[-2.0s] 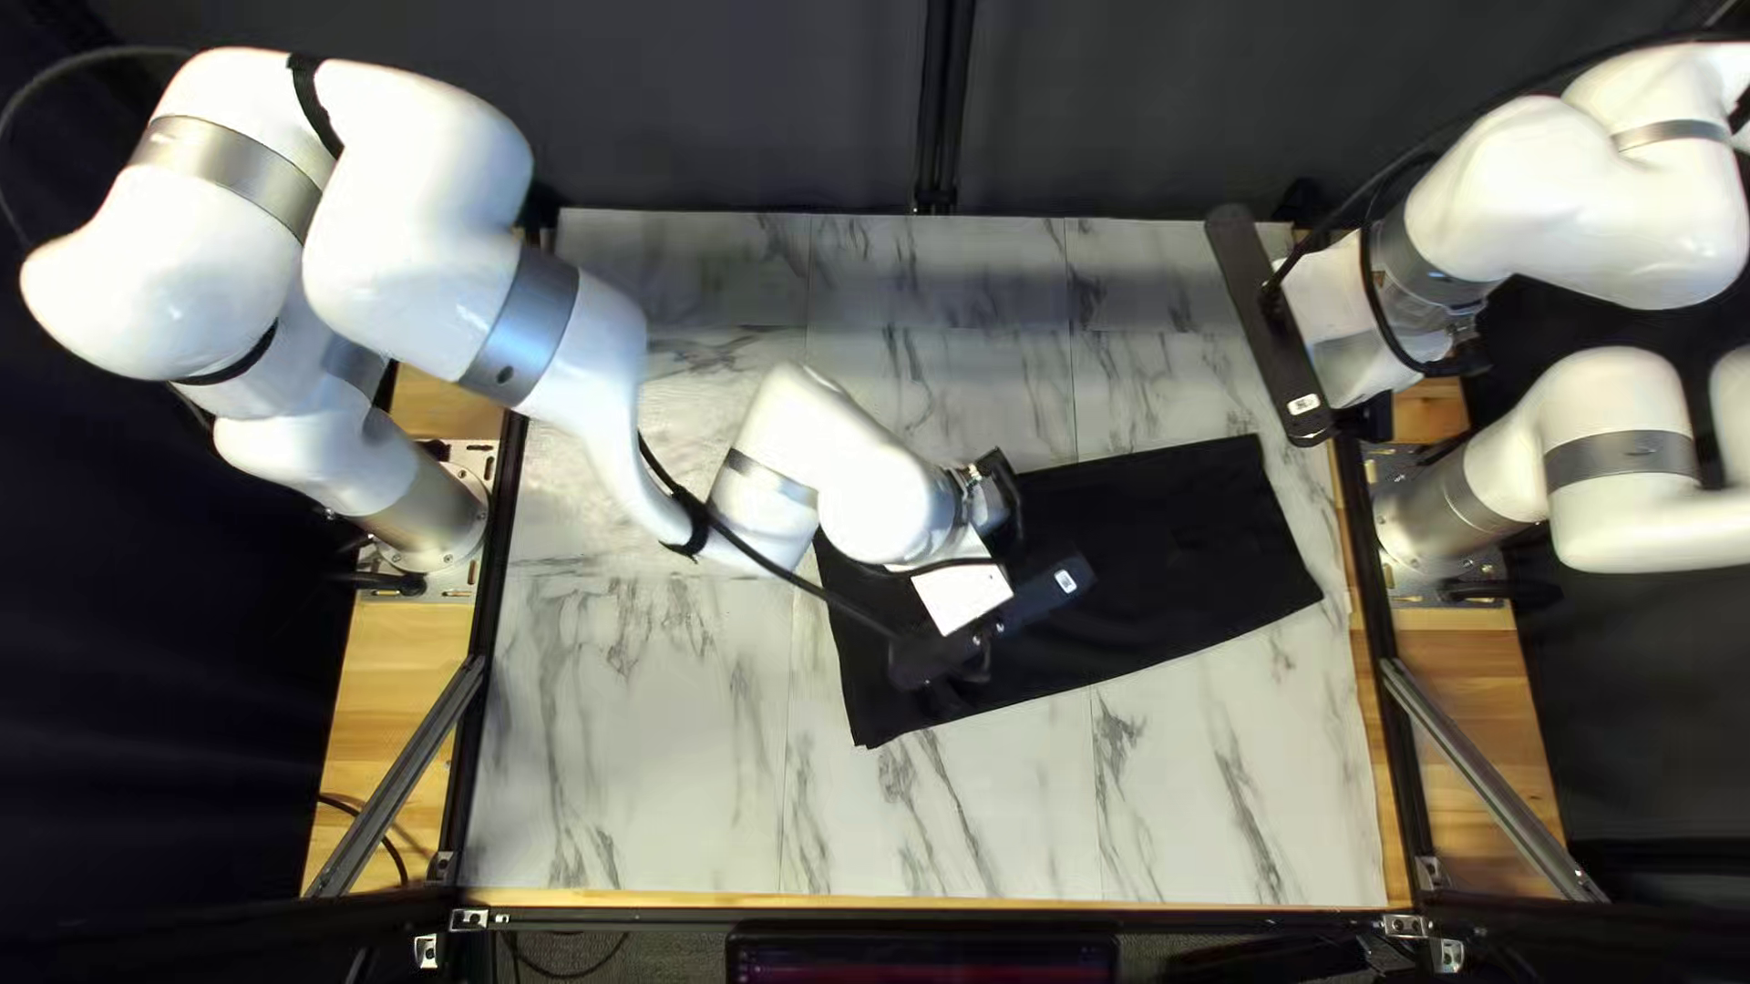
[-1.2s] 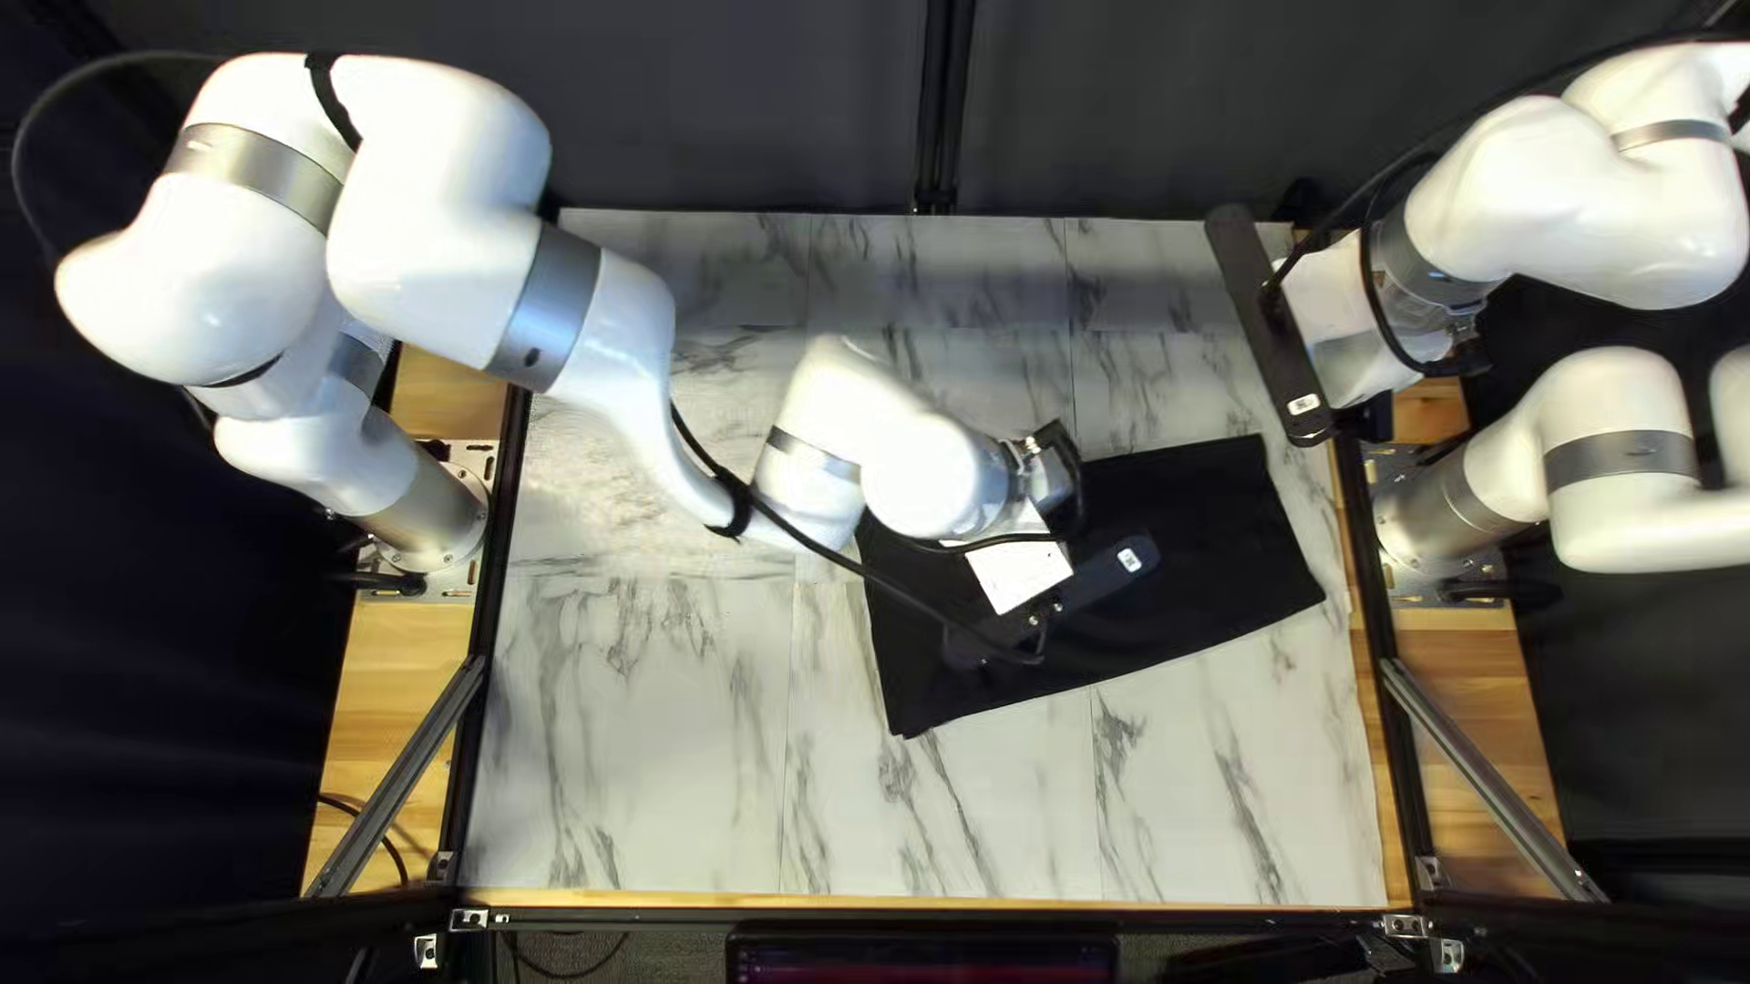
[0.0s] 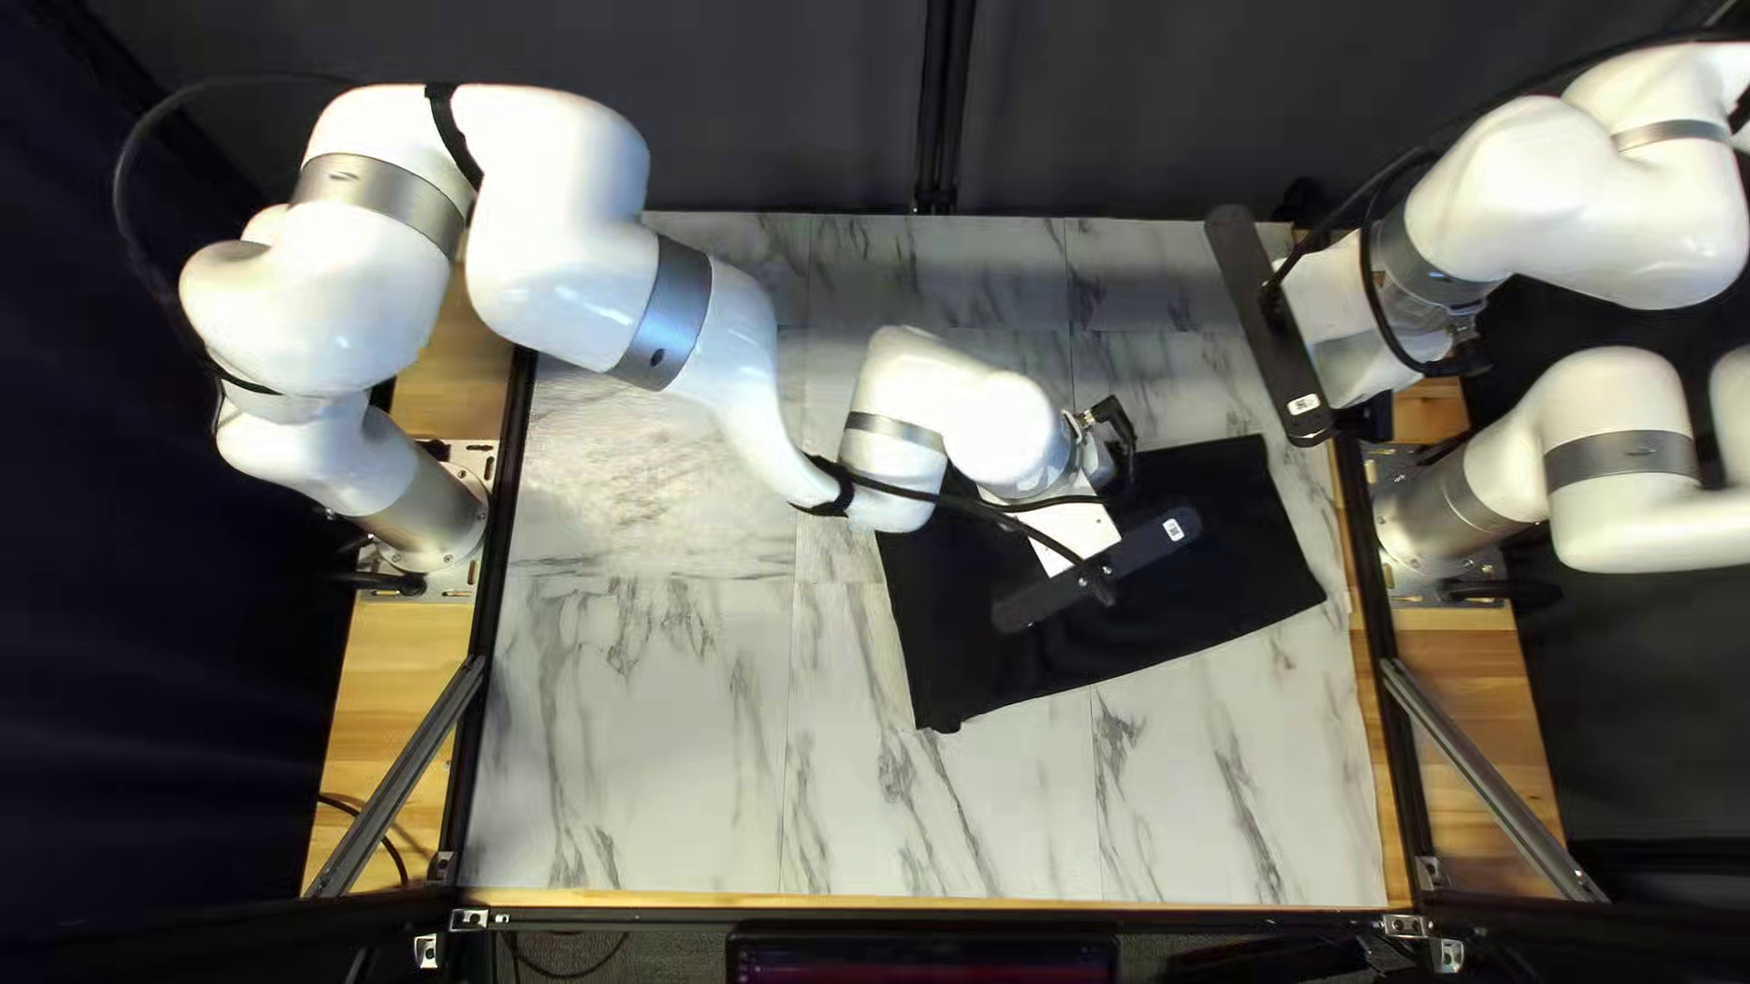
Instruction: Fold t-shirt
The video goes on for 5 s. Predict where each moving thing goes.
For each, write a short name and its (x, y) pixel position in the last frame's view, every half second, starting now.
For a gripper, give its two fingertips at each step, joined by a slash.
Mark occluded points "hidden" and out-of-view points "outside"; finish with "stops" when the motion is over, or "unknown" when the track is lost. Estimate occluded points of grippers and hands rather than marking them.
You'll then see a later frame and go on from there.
left gripper: (1099, 492)/(1012, 533) (1069, 483)/(974, 531) (966, 436)/(868, 503) (764, 299)/(667, 394) (678, 252)/(591, 359) (703, 268)/(623, 378) (685, 266)/(617, 387) (669, 280)/(609, 404) (681, 316)/(628, 443) (771, 446)/(730, 570) (884, 585)/(852, 703)

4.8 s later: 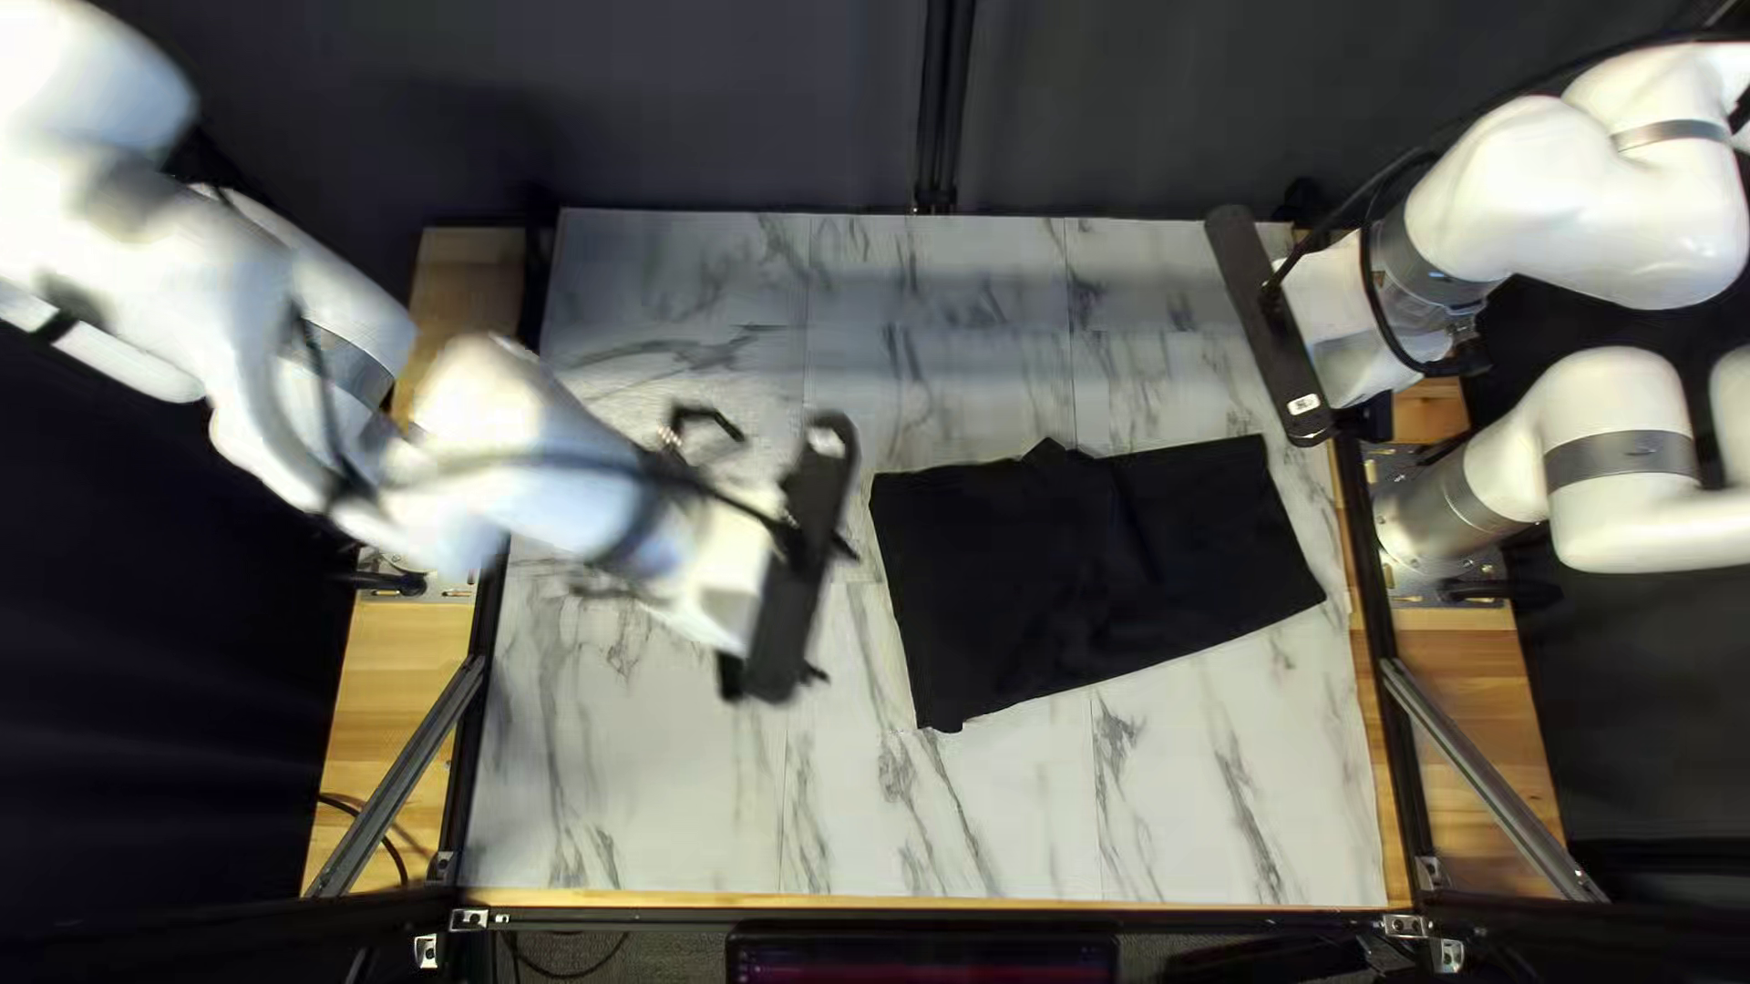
left gripper: (856, 558)/(823, 678) (914, 615)/(883, 730) (962, 645)/(957, 757) (951, 670)/(966, 778) (938, 665)/(957, 769) (931, 669)/(950, 769) (938, 703)/(947, 750) stops

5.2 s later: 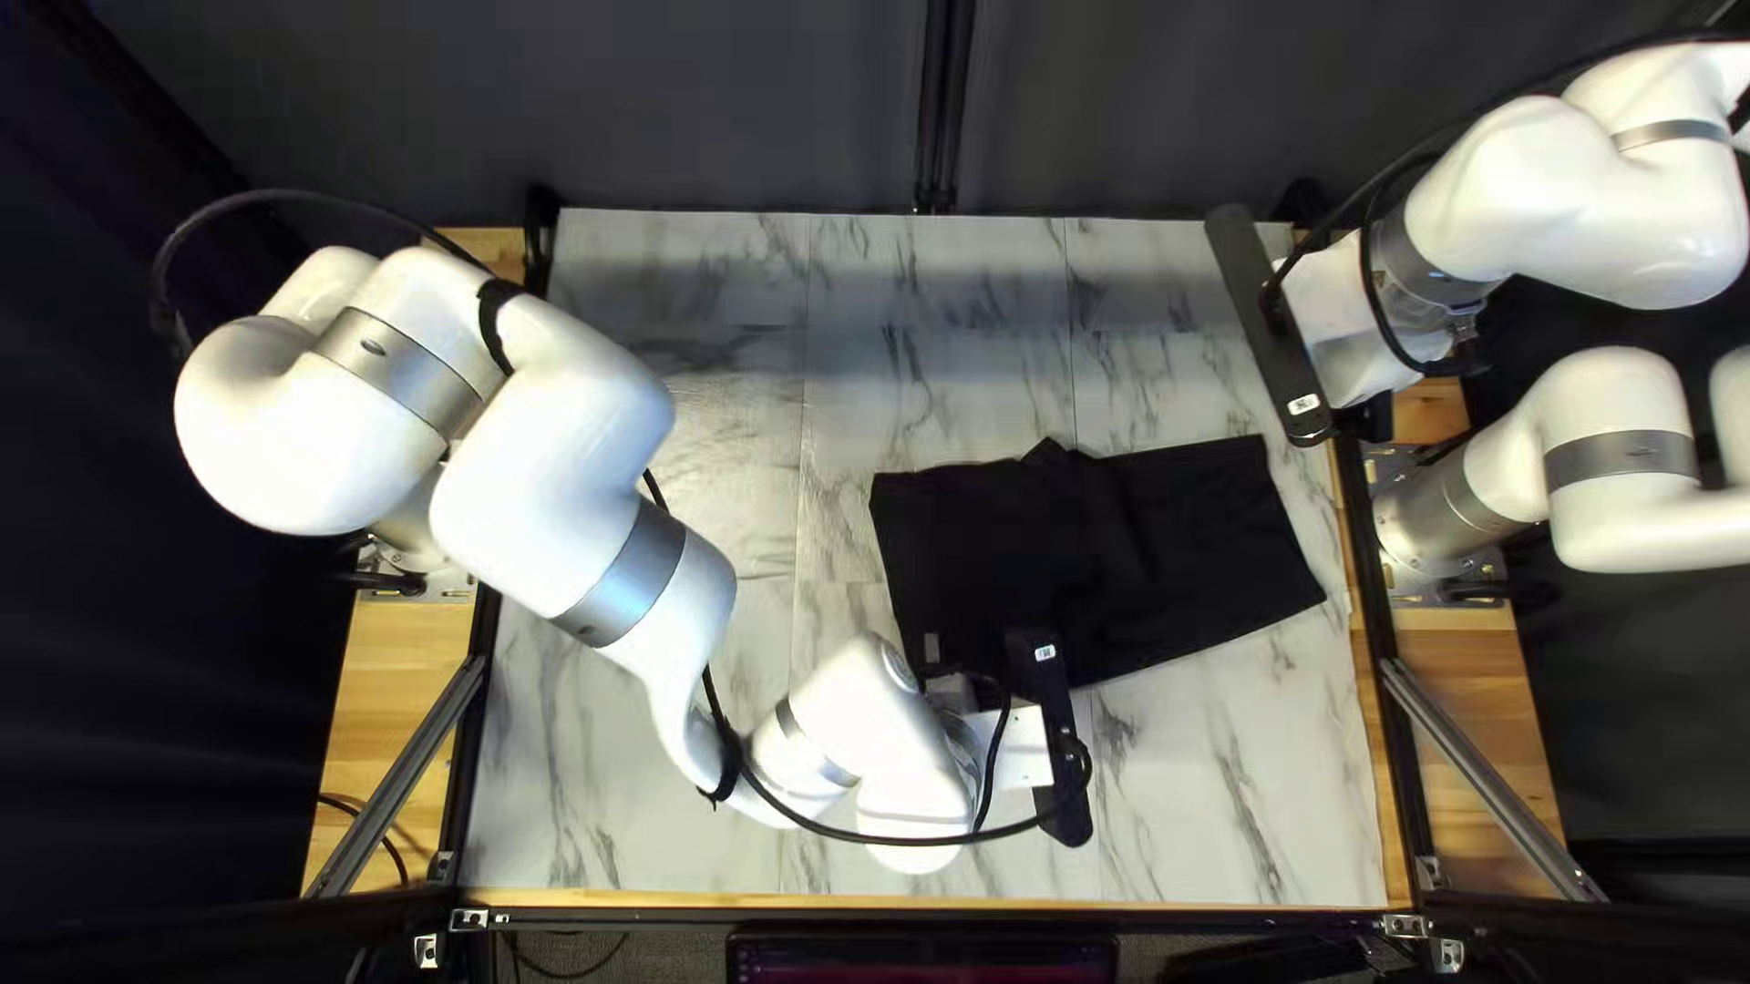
black t-shirt: (1083, 577) (1083, 577) (1080, 579) (1075, 586) (1068, 594) stops
left gripper: (941, 705)/(946, 730) (943, 706)/(946, 716) (941, 712)/(944, 723) (928, 716)/(936, 740) (912, 718)/(927, 759) (897, 721)/(918, 778) (880, 661)/(916, 768) (880, 501)/(890, 618) (859, 451)/(839, 549) (876, 497)/(861, 560) (893, 544)/(883, 571)

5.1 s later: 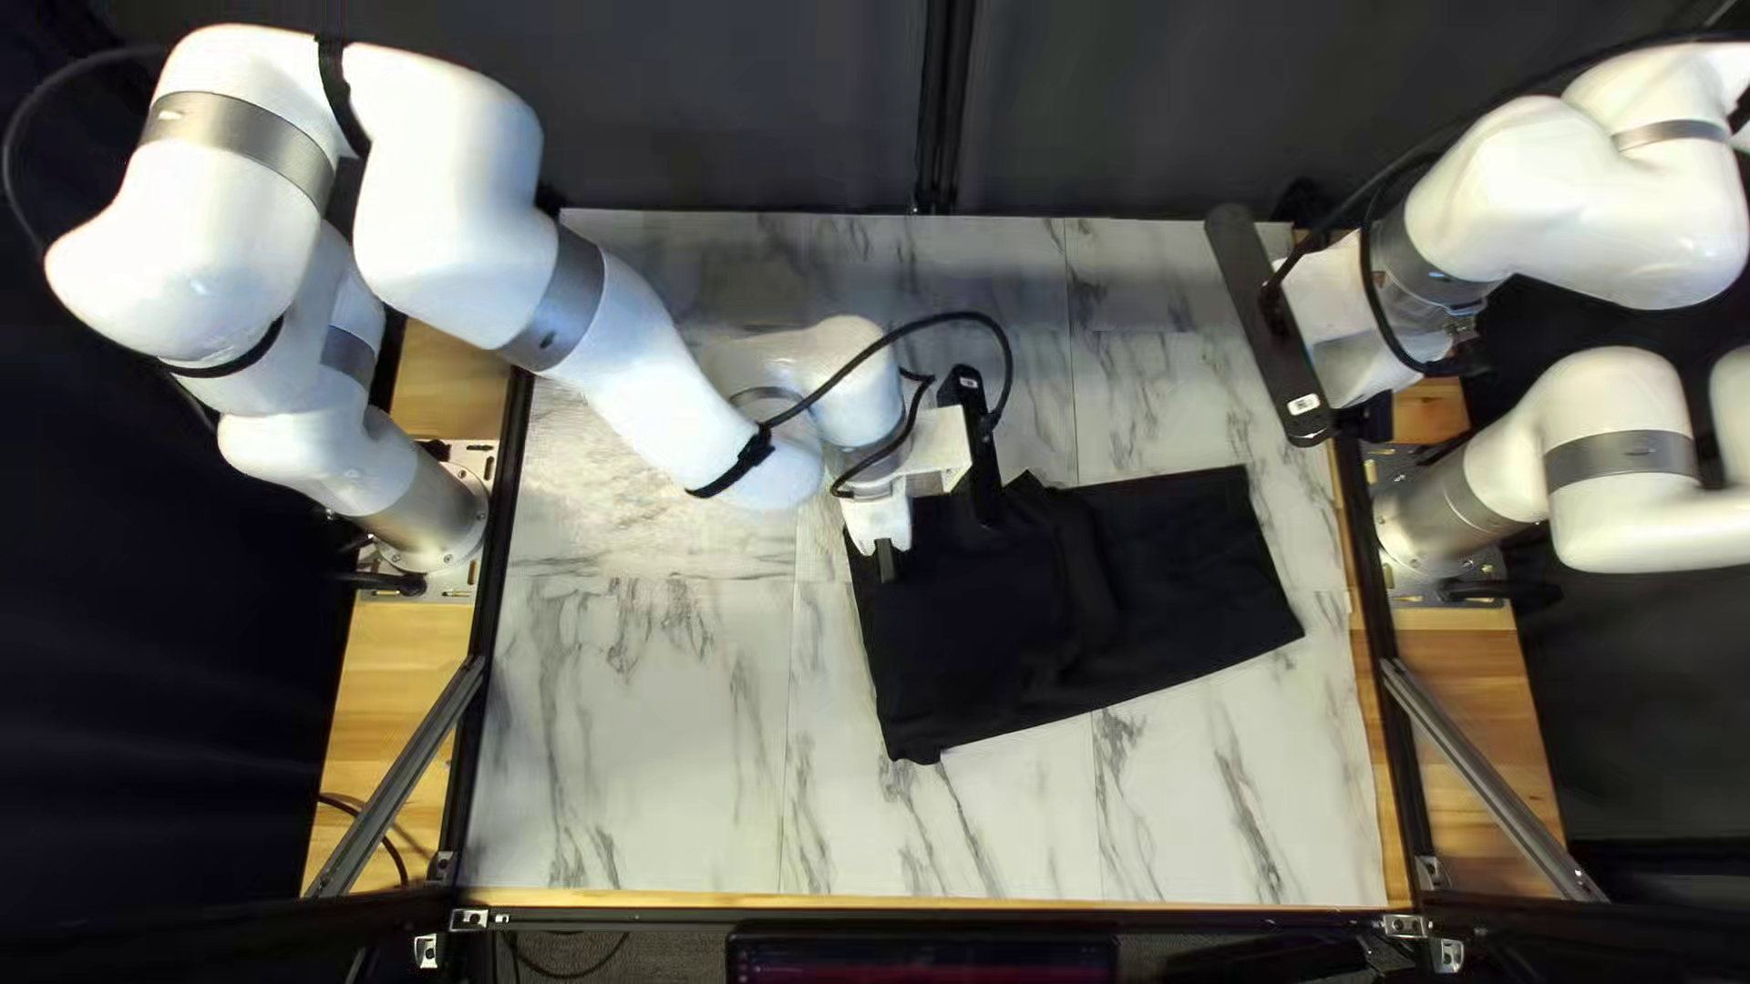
black t-shirt: (1061, 604) (1059, 607) (1050, 609) (1039, 612) (1027, 615) stops
left gripper: (897, 555)/(889, 574) (888, 570)/(884, 581) (872, 593)/(872, 604) (854, 614)/(856, 625) (838, 619)/(845, 642) (824, 620)/(834, 658) (795, 540)/(826, 636) (681, 372)/(706, 484) (580, 224)/(596, 347) stops
right gripper: (1266, 323)/(1318, 437) (1266, 323)/(1318, 437) (1266, 323)/(1318, 437) (1266, 323)/(1318, 437) (1266, 323)/(1318, 437) (1266, 323)/(1318, 437) (1266, 323)/(1318, 437) (1266, 323)/(1318, 437) (1266, 323)/(1318, 437) (1266, 323)/(1318, 437) (1220, 379)/(1269, 487)

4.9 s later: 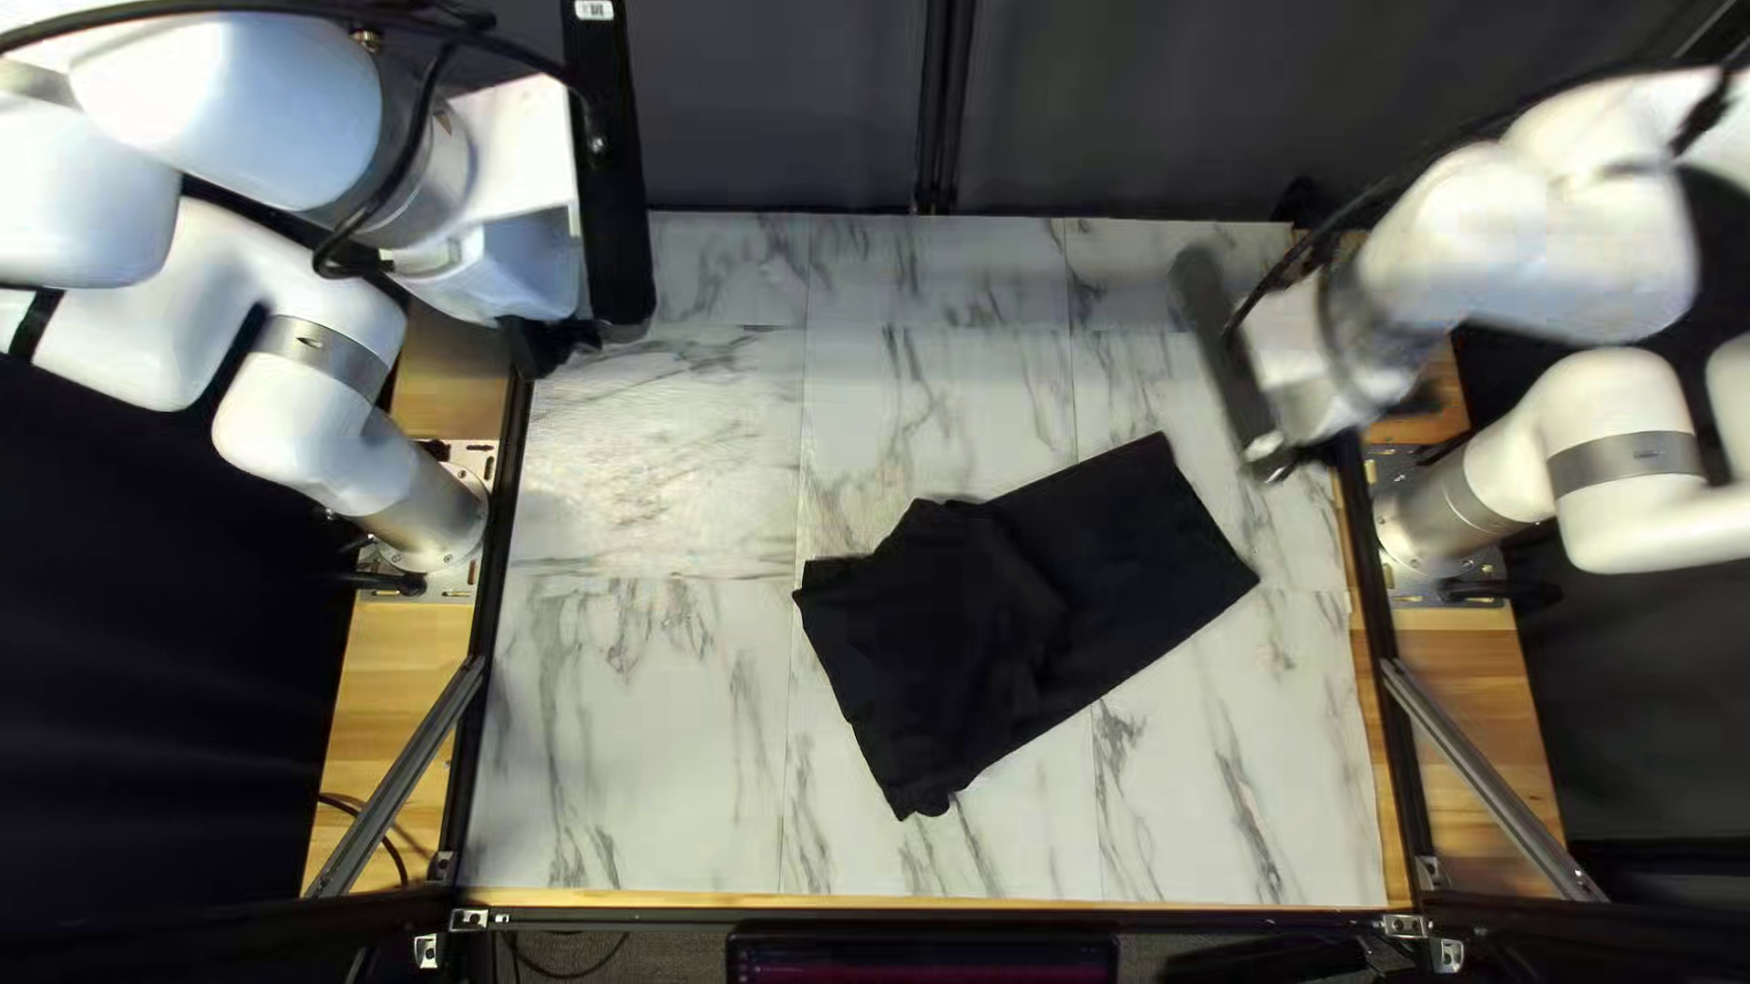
black t-shirt: (1014, 618) (1014, 618) (1014, 618) (1014, 618) (1012, 618) (1005, 618) (984, 626) (959, 640) (944, 657) (930, 673) (917, 690)
right gripper: (1220, 369)/(1269, 478) (1220, 431)/(1267, 534) (1220, 493)/(1266, 590) (1216, 516)/(1252, 589) (1214, 540)/(1226, 562) (1197, 547)/(1203, 558) (1116, 549)/(1124, 560) (1018, 600)/(1027, 611) (979, 646)/(989, 657) (940, 692)/(950, 703) (899, 727)/(918, 746)

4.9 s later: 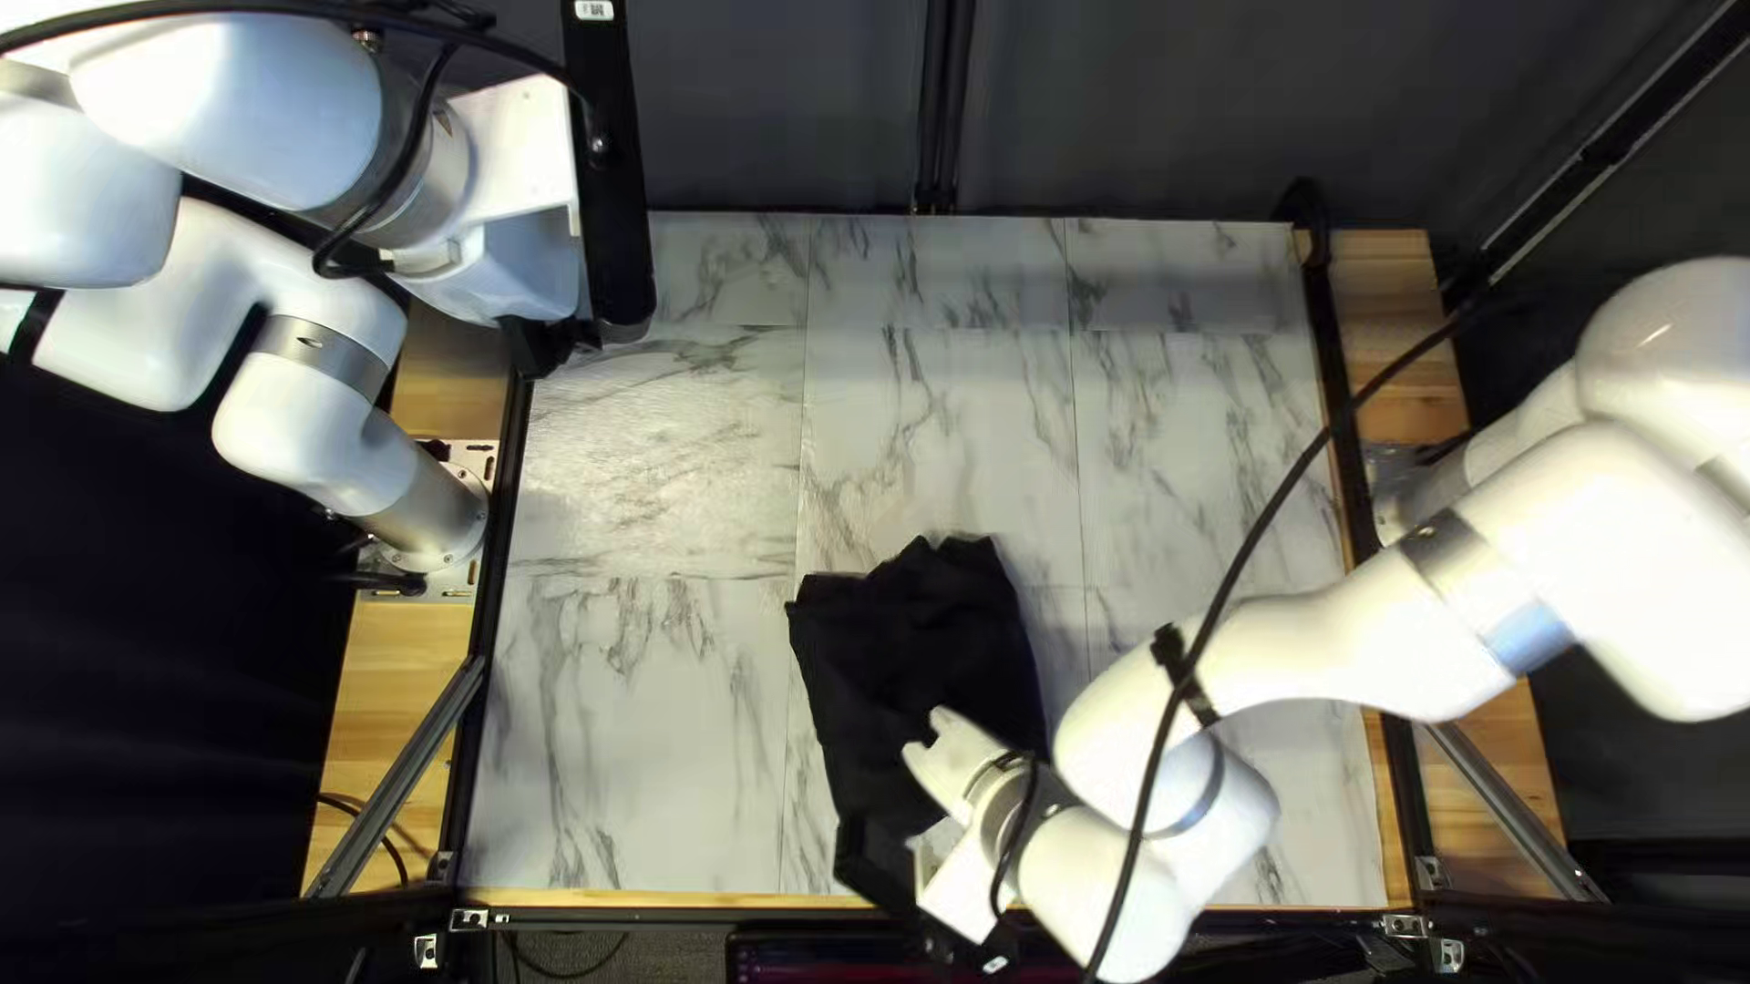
right gripper: (911, 727)/(922, 738) (861, 727)/(908, 770) (919, 581)/(994, 667) (890, 569)/(961, 661) (883, 582)/(944, 677) (878, 586)/(940, 680) (867, 588)/(945, 669) (818, 599)/(913, 664) (834, 599)/(934, 657) (881, 641)/(991, 671) (878, 676)/(992, 680)

